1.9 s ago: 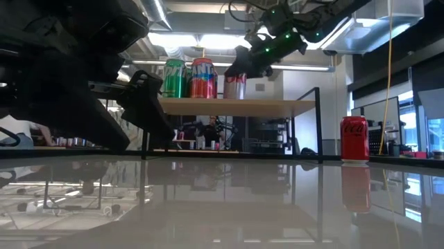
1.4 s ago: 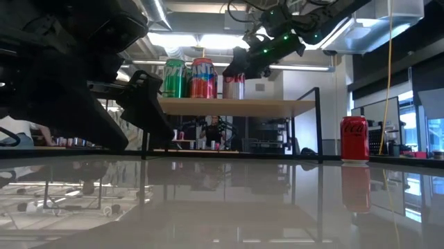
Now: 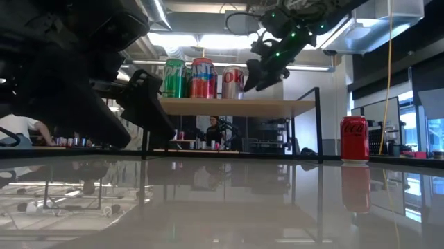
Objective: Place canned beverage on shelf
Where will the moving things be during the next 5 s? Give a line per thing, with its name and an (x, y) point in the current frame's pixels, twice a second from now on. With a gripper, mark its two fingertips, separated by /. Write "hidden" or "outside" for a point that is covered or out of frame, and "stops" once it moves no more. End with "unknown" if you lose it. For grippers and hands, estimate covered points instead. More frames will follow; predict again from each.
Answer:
robot's left gripper: (173, 137)/(130, 143) (174, 135)/(132, 141) (169, 138)/(120, 136) (134, 77)/(79, 57) outside outside outside outside outside outside outside
robot's right gripper: (244, 90)/(256, 90) (242, 87)/(255, 86) (246, 55)/(255, 61) outside outside outside outside outside stops

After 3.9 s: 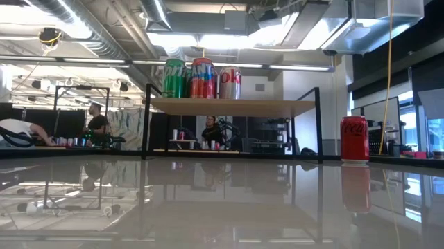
silver Diet Coke can: hidden hidden hidden hidden (2, 50) (110, 55) (158, 102) (181, 116) (203, 120) (224, 123) (224, 123)
robot's left gripper: outside outside outside outside outside (136, 54)/(115, 22) (169, 103)/(164, 88) (209, 104)/(209, 92) (223, 121)/(225, 112) (223, 119)/(225, 108) (217, 91)/(214, 73)

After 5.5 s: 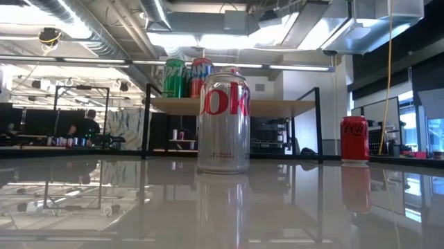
silver Diet Coke can: (224, 123) (224, 123) (224, 123) (224, 123) (224, 123) (224, 123) (225, 120) (228, 97) (230, 33) (231, 48) (234, 62)
robot's left gripper: (177, 6)/outside (119, 12)/outside (124, 40)/(87, 13) (124, 40)/(88, 13) (124, 40)/(88, 13) stops
robot's right gripper: outside outside outside/(242, 5) (225, 9)/(233, 40) (209, 65)/(223, 85) (209, 83)/(223, 98) (202, 105)/(219, 113) (213, 77)/(222, 88) (213, 20)/(225, 30) (217, 31)/(228, 39) (223, 49)/(235, 56)

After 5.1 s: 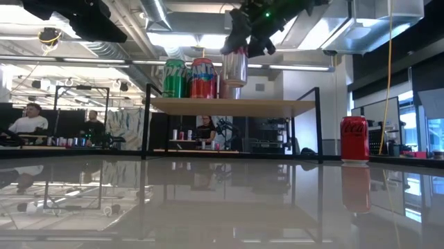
silver Diet Coke can: (234, 65) (229, 77) (232, 80) (228, 80) stops
robot's left gripper: (126, 39)/(93, 13) (130, 42)/(101, 18) (132, 44)/(104, 21) (132, 44)/(104, 21) (132, 44)/(104, 21) (132, 44)/(104, 21) (131, 45)/(104, 20) (132, 45)/(106, 20) (132, 45)/(106, 20) (132, 47)/(109, 20) (132, 50)/(111, 22)
robot's right gripper: (222, 51)/(234, 58) (217, 61)/(230, 67) (219, 70)/(232, 75) (215, 72)/(229, 77) (214, 71)/(230, 76) (217, 59)/(232, 64) (242, 27)/(254, 34) (312, 20)/(325, 26) (339, 64)/(358, 60) (343, 92)/(365, 88) (338, 107)/(359, 103)

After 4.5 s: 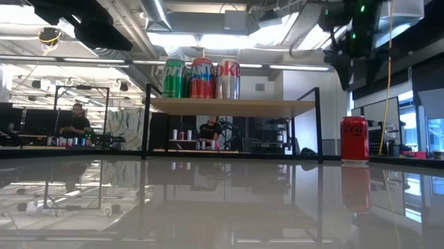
red Coca-Cola can: (354, 140) (354, 140) (354, 140) (354, 140) (354, 140) (349, 120) (342, 86) (319, 54) (282, 59) (273, 71) (275, 76)
robot's right gripper: (343, 92)/(365, 88) (338, 107)/(359, 103) (337, 123)/(359, 117) (338, 133)/(359, 127) (339, 132)/(356, 127) (341, 118)/(358, 114) (333, 78)/(350, 78) (314, 38)/(330, 42) (277, 43)/(290, 49) (266, 63)/(279, 67) (271, 64)/(283, 70)

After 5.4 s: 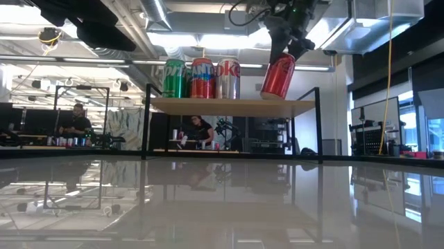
red Coca-Cola can: (278, 77) (280, 77) (277, 77) (274, 77) (268, 78) (258, 81) (256, 82) (253, 83) stops
robot's right gripper: (272, 64)/(283, 70) (273, 64)/(284, 70) (265, 68)/(278, 74) (262, 66)/(274, 72) (257, 65)/(268, 69) (248, 69)/(260, 70) (245, 71)/(256, 72) (241, 74)/(254, 75) (241, 70)/(254, 71) (255, 43)/(267, 46) (289, 13)/(295, 21)

